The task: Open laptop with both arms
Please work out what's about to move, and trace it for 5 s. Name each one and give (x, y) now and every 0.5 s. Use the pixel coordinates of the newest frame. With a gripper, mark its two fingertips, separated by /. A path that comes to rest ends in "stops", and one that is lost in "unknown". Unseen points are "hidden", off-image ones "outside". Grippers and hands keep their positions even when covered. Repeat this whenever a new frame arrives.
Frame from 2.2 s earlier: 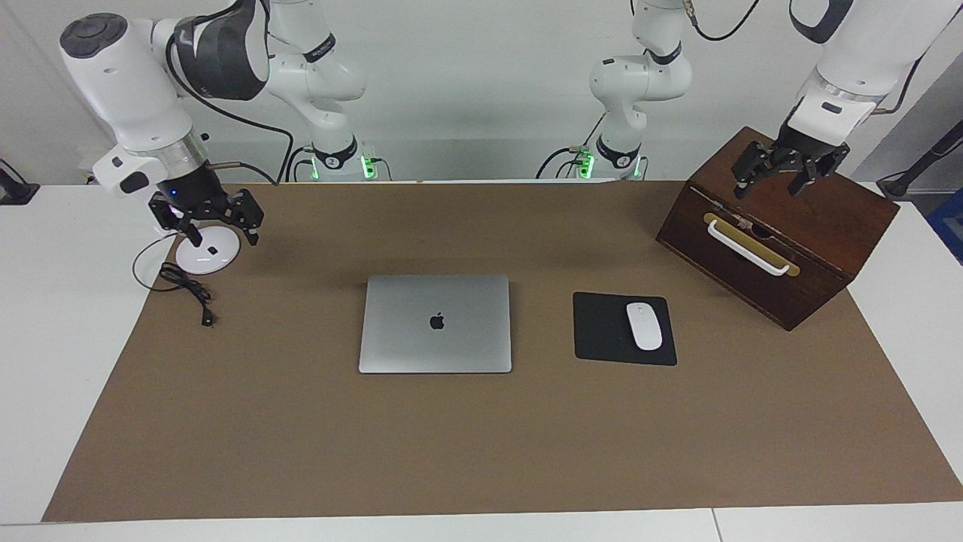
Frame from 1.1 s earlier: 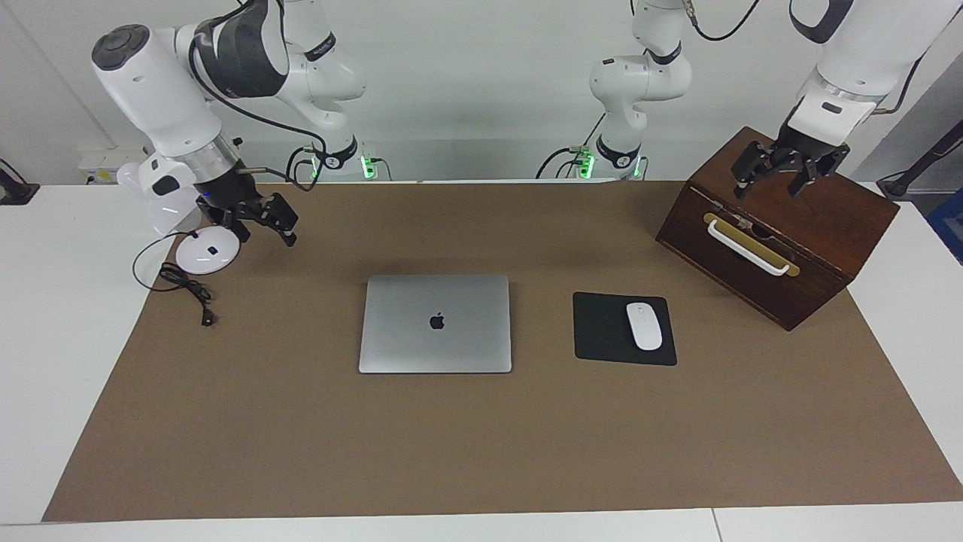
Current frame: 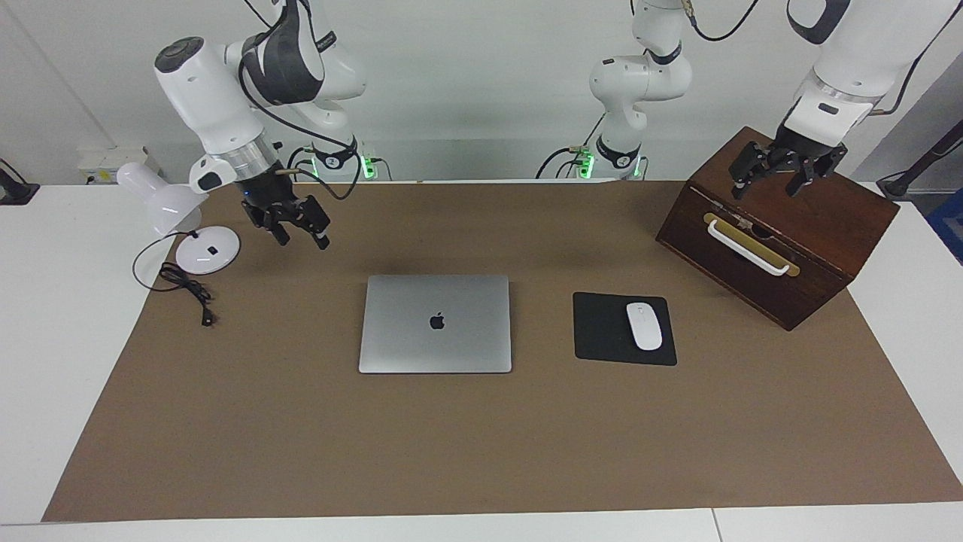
robot's left gripper: (740, 194)/(790, 191) (745, 198)/(775, 196) (754, 204)/(754, 204) (719, 229)/(720, 229) (661, 256)/(662, 256) (615, 275)/(616, 275) (572, 280)/(572, 280) (546, 278)/(546, 278) (519, 278)/(520, 278) (512, 277)/(512, 277) (504, 280)/(505, 280)
robot's right gripper: (288, 243)/(325, 247) (320, 237)/(354, 236) (350, 228)/(373, 226) (383, 216)/(404, 219) (386, 220)/(406, 227) (391, 234)/(412, 242) (395, 243)/(416, 252) (397, 246)/(419, 255) stops

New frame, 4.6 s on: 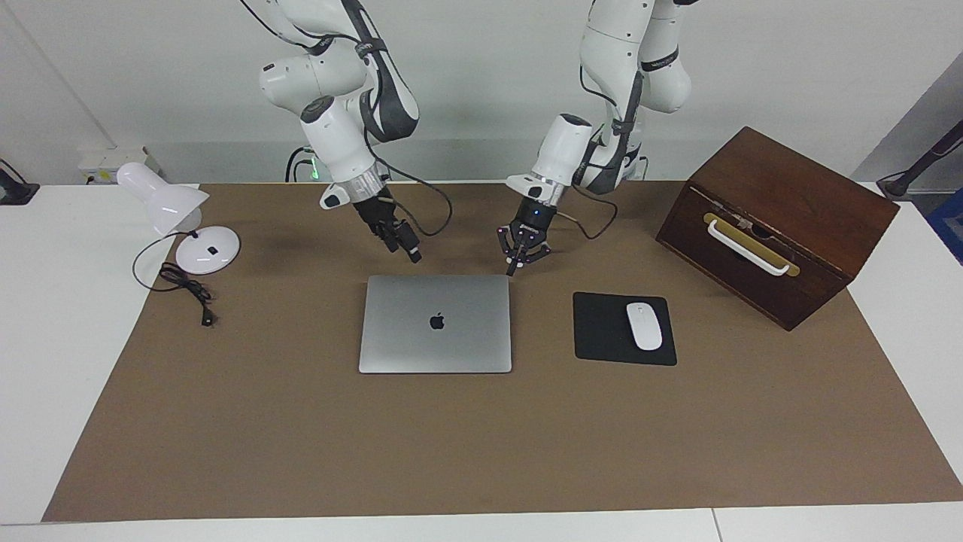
robot's left gripper: (509, 276)/(509, 276) (503, 281)/(504, 281) (500, 291)/(501, 291) stops
robot's right gripper: (396, 251)/(417, 260) (396, 252)/(417, 262) (396, 253)/(417, 263) (399, 254)/(420, 264) (400, 257)/(421, 267) (401, 258)/(422, 268) (402, 261)/(424, 272) (403, 265)/(424, 276) (405, 268)/(427, 279) (406, 272)/(427, 283) (407, 277)/(429, 288)

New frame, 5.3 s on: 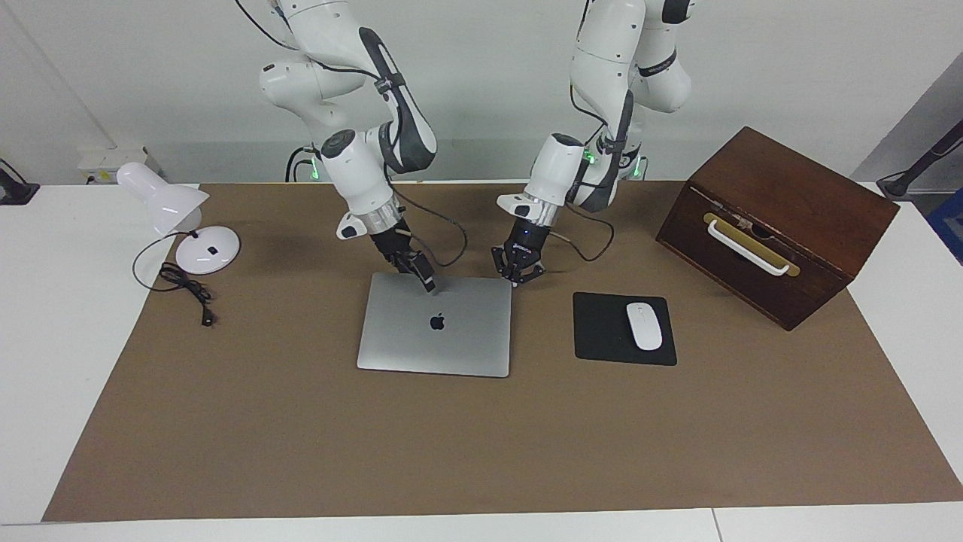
robot's right gripper: (408, 278)/(430, 289) (410, 280)/(432, 291) (415, 285)/(438, 296) (417, 285)/(439, 296) (423, 284)/(447, 295) (424, 284)/(448, 295) (425, 285)/(449, 296) (423, 287)/(447, 299) (420, 292)/(445, 303) (420, 299)/(446, 310) (424, 307)/(450, 319)

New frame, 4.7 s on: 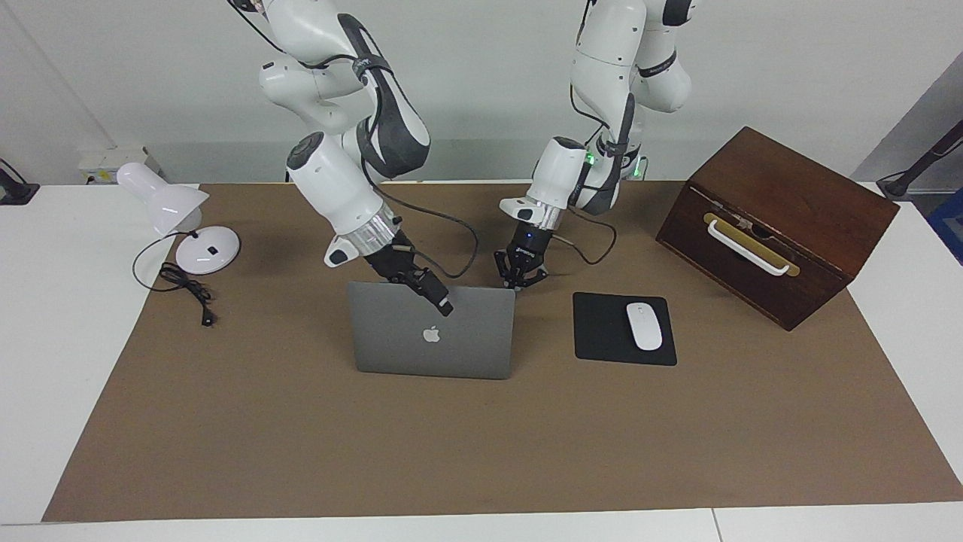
robot's right gripper: (422, 302)/(447, 313) (426, 312)/(453, 323) (429, 315)/(456, 327) (424, 317)/(453, 328) (409, 322)/(443, 332) (397, 326)/(435, 336) (385, 331)/(426, 338) (381, 332)/(423, 339) (379, 330)/(422, 337) (374, 332)/(415, 339) (393, 323)/(422, 341)

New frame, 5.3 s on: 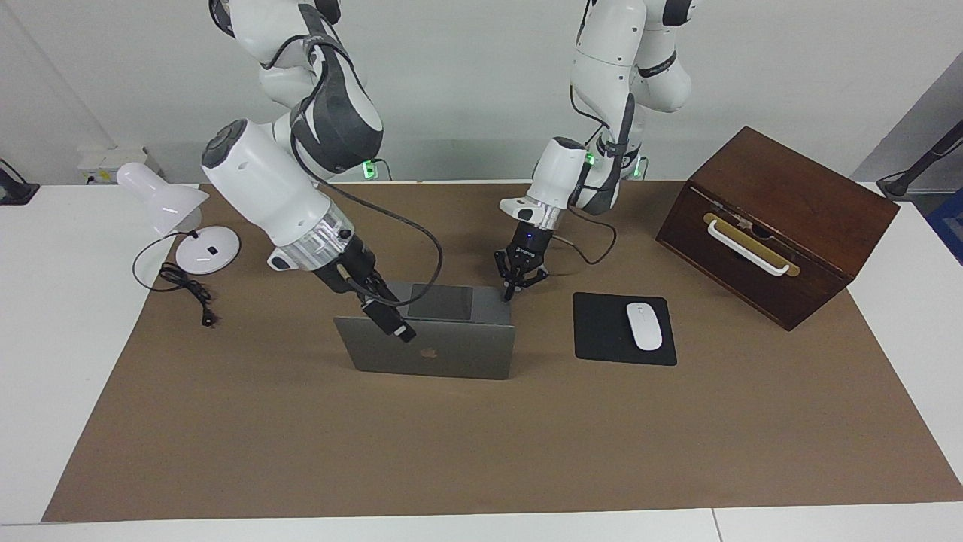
robot's left gripper: (507, 300)/(508, 300) (508, 302)/(508, 303) (508, 303)/(508, 303) (500, 301)/(501, 302) (499, 296)/(499, 296) (499, 287)/(500, 287) (523, 283)/(524, 283) (585, 261)/(585, 261) (674, 223)/(683, 224) (709, 193)/(755, 195) (744, 173)/(794, 172)
robot's right gripper: (395, 308)/(409, 337) (331, 270)/(349, 297) (230, 257)/(278, 267) (161, 259)/(225, 257) (172, 260)/(232, 259) (179, 258)/(237, 257) (194, 247)/(249, 248) (220, 241)/(274, 244) stops

